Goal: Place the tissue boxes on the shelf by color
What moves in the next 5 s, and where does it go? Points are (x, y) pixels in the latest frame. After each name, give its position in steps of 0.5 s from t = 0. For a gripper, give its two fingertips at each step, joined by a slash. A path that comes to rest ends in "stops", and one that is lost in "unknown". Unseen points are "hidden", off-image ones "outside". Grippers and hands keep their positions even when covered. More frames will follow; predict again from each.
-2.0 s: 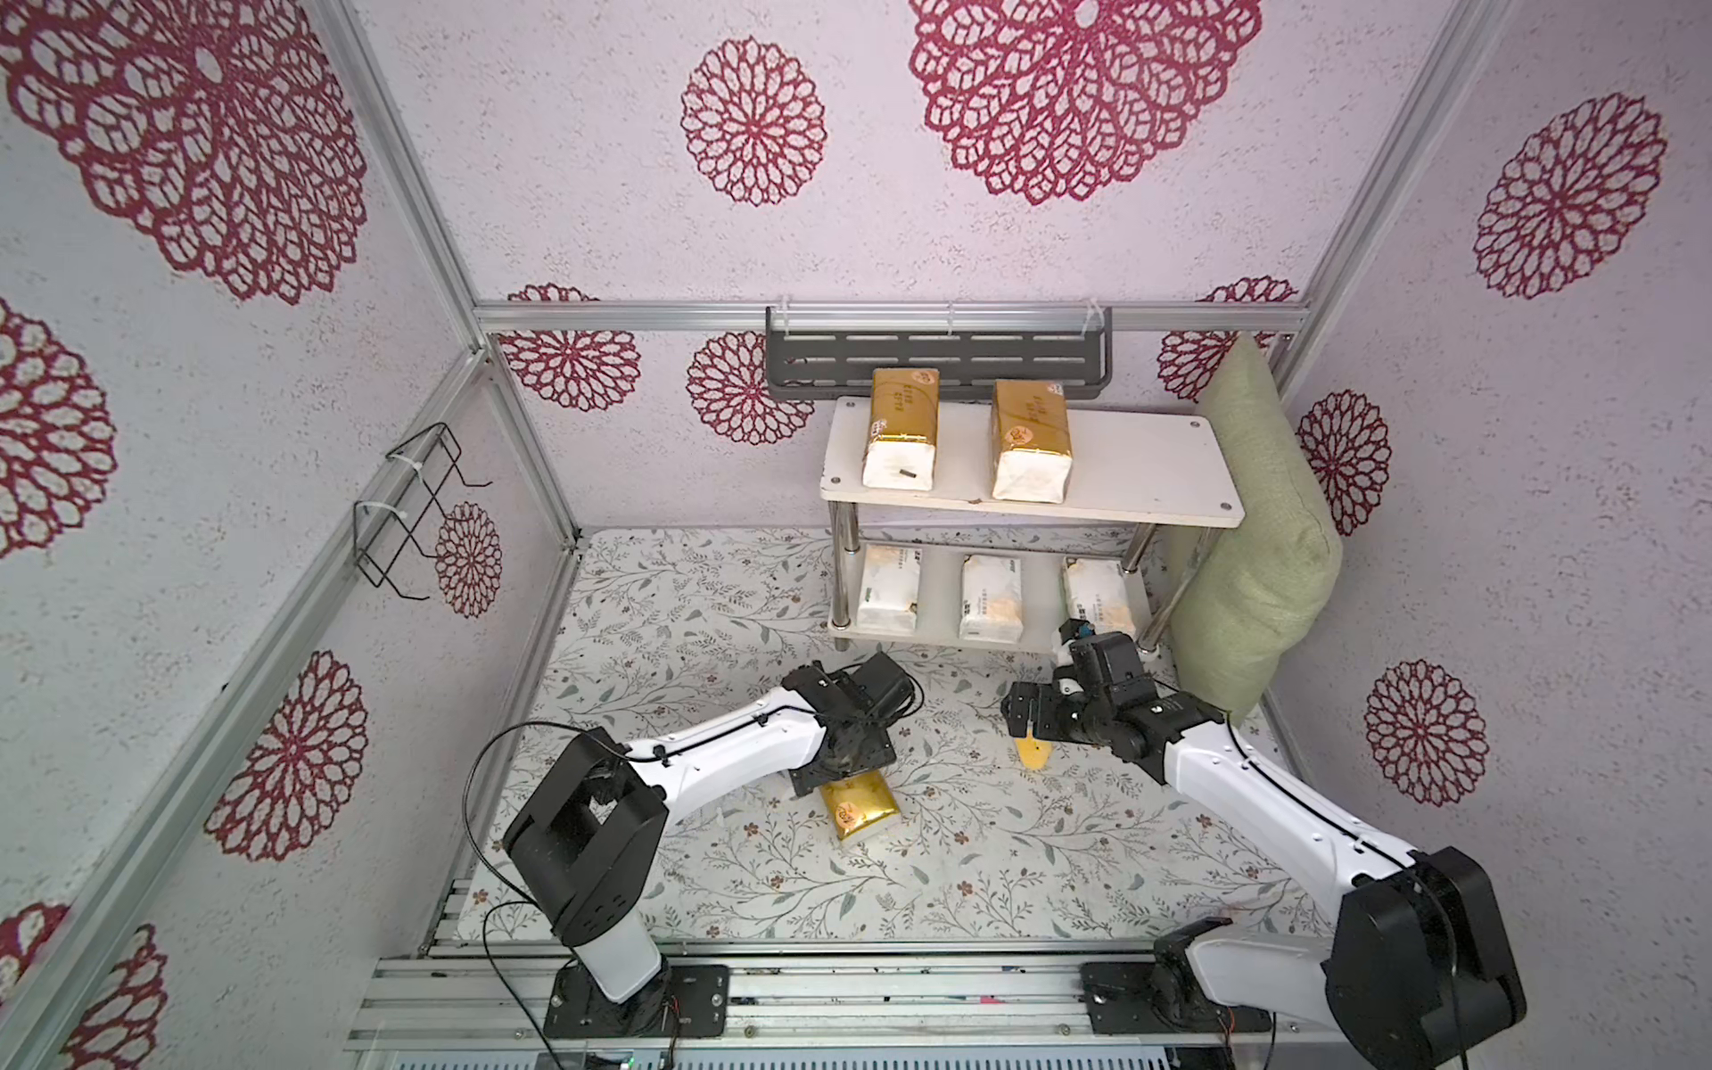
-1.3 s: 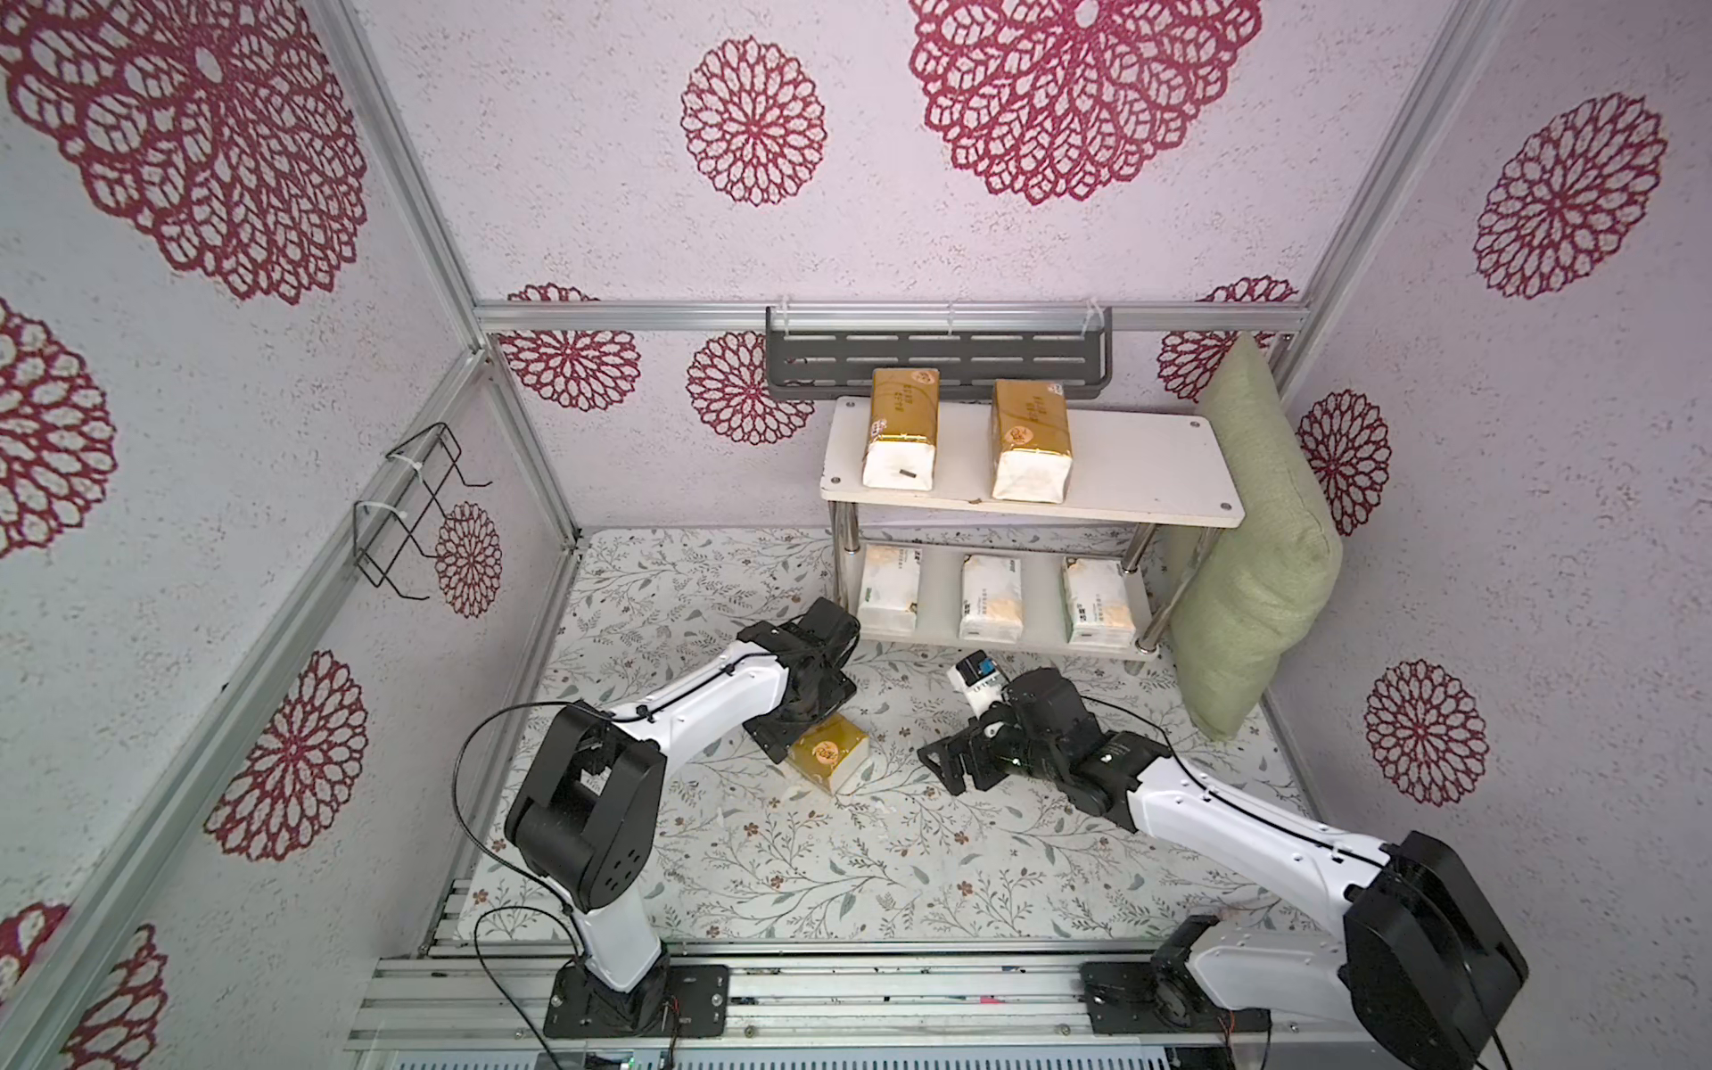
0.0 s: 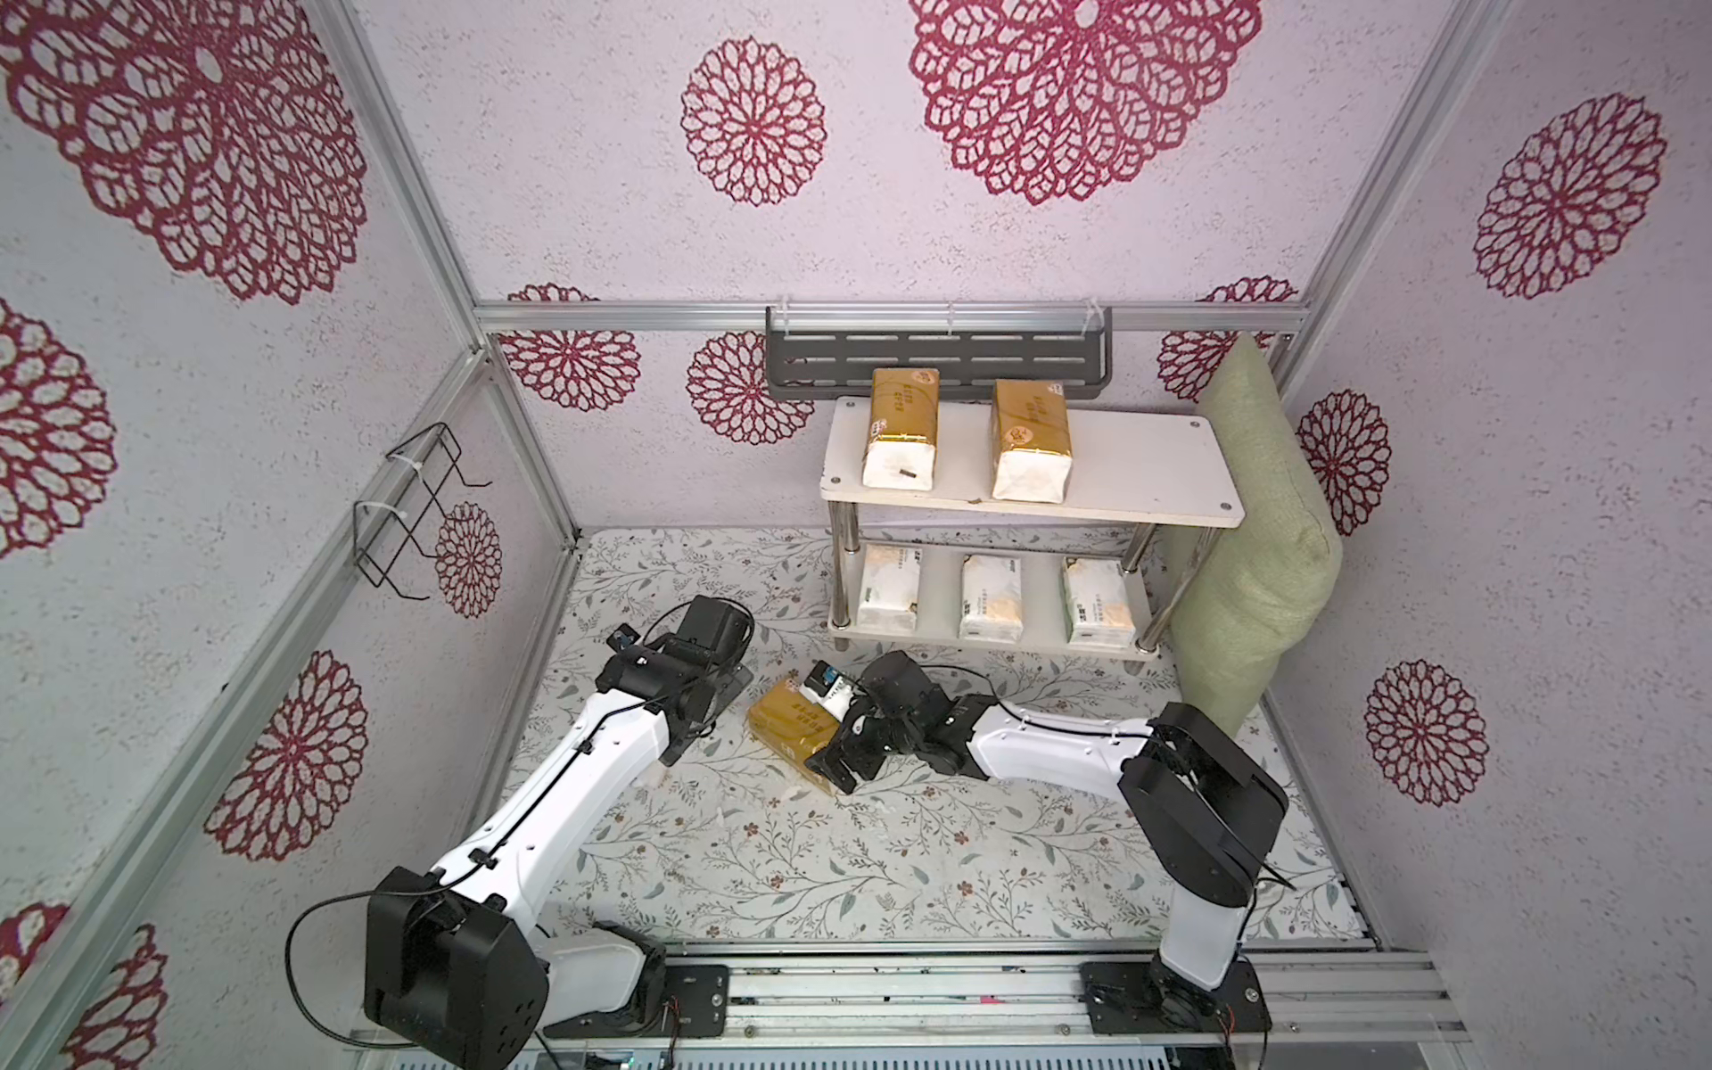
gold tissue box: (797, 733) (796, 733) (795, 733) (799, 732) (822, 725) (857, 709) (957, 671) (1068, 643) (1145, 563) (1183, 503) (1188, 465)
robot's right gripper: (809, 763)/(844, 711) (809, 769)/(843, 717) (806, 771)/(841, 721) (809, 766)/(841, 724) (824, 759)/(860, 720) (866, 747)/(906, 710) (957, 712)/(1007, 685) (1047, 692)/(1111, 676) (1121, 609)/(1204, 606) (1163, 538)/(1243, 544) (1157, 493)/(1225, 502)

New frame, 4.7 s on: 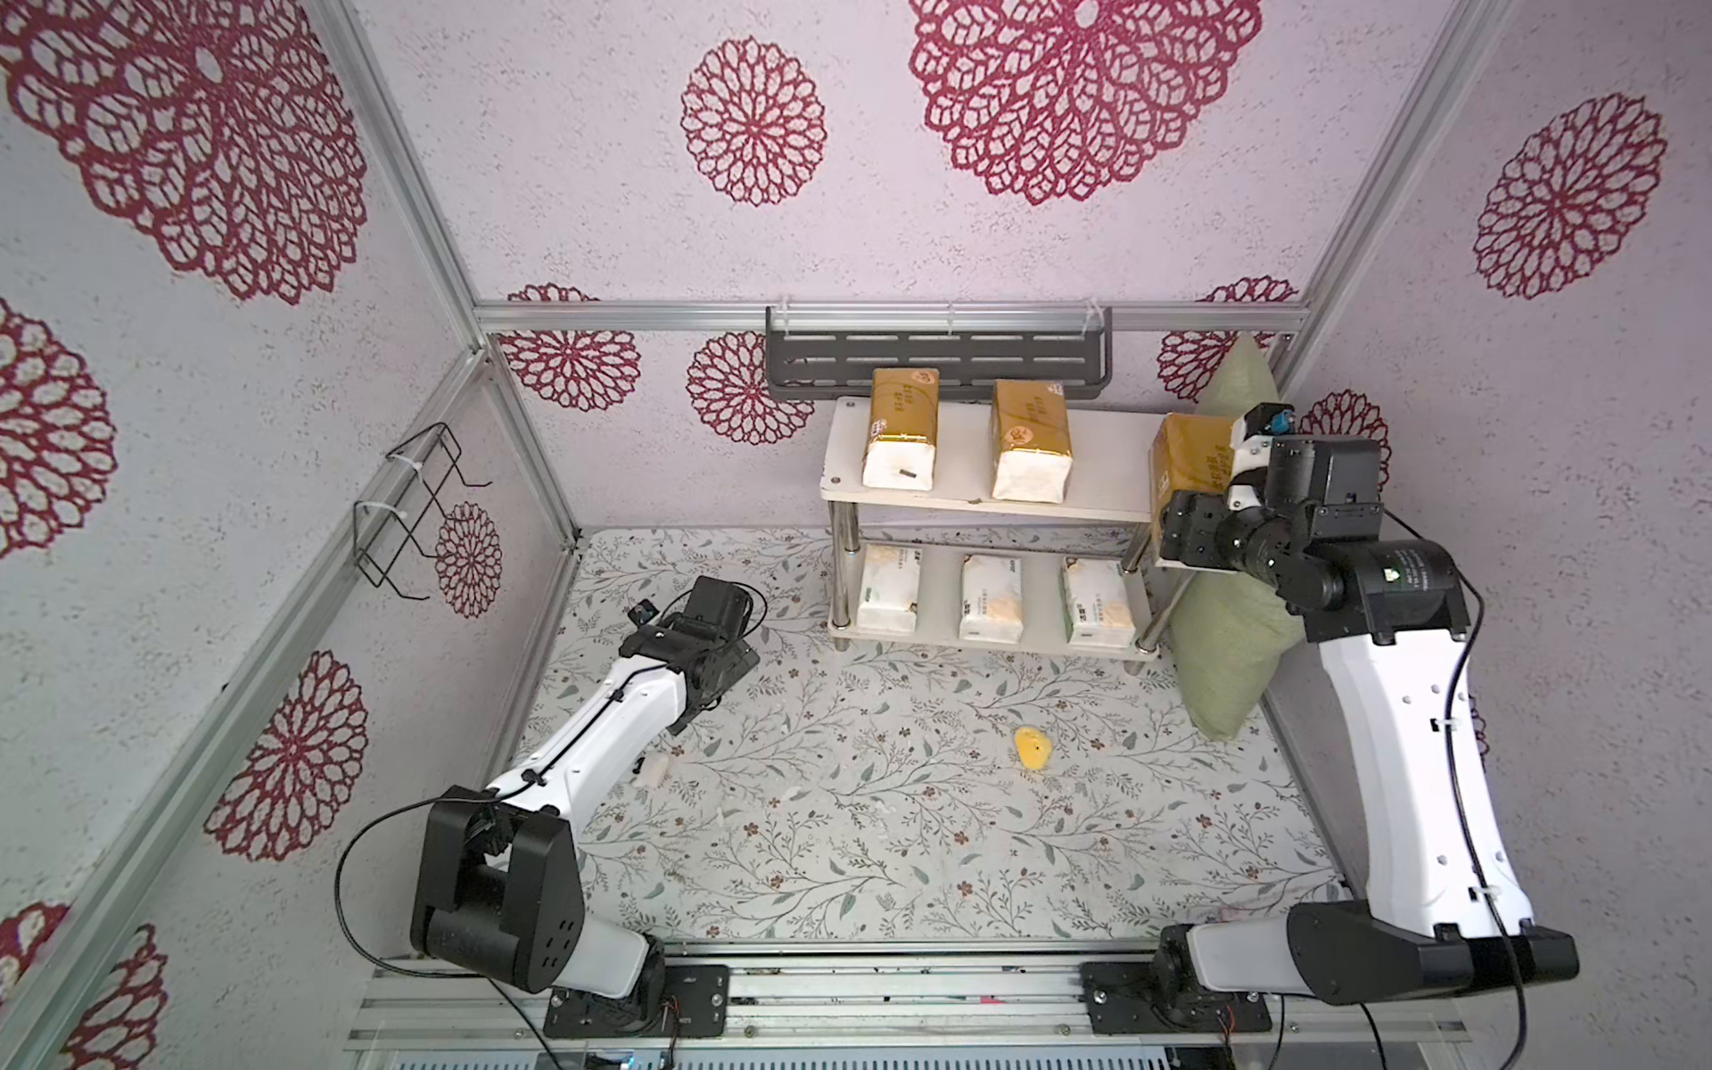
gold tissue box: (1196, 481) (1182, 455) (1172, 452) stops
robot's left gripper: (677, 706)/(729, 659) (678, 706)/(730, 659) (677, 706)/(729, 659) (674, 705)/(726, 658) (671, 708)/(724, 659) (670, 708)/(722, 659) (669, 708)/(722, 659) (669, 708)/(721, 659) (661, 704)/(717, 658) (661, 678)/(724, 641) (640, 655)/(705, 630)
robot's right gripper: (1164, 514)/(1239, 521) (1155, 478)/(1222, 487) (1144, 471)/(1212, 480) (1138, 459)/(1208, 468) (1135, 455)/(1205, 466) (1129, 457)/(1206, 469) (1133, 453)/(1212, 466) (1146, 438)/(1227, 451) (1157, 420)/(1244, 433) (1032, 573)/(1101, 564) (1032, 712)/(1096, 705)

